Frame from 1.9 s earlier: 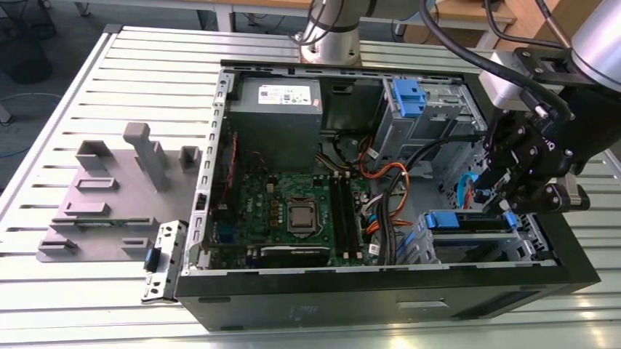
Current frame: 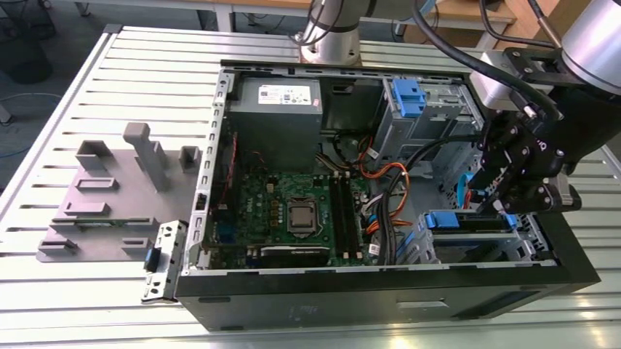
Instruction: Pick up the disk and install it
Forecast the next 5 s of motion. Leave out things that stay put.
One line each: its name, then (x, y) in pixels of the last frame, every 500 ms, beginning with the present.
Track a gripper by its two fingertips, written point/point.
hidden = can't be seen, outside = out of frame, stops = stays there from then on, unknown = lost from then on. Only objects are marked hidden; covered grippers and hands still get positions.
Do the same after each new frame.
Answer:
black robot gripper: (469, 187)/(479, 211) (467, 187)/(478, 211) (468, 189)/(476, 207) (470, 192)/(473, 201) (468, 193)/(470, 201) stops

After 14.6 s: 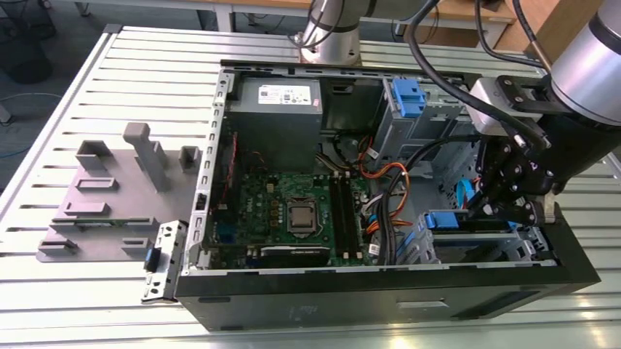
black robot gripper: (467, 205)/(469, 212) (467, 205)/(469, 213) (466, 202)/(472, 219) (464, 196)/(476, 228) (464, 196)/(476, 228) (466, 193)/(479, 226) (470, 189)/(483, 222) (472, 189)/(486, 222) (478, 189)/(492, 222) stops

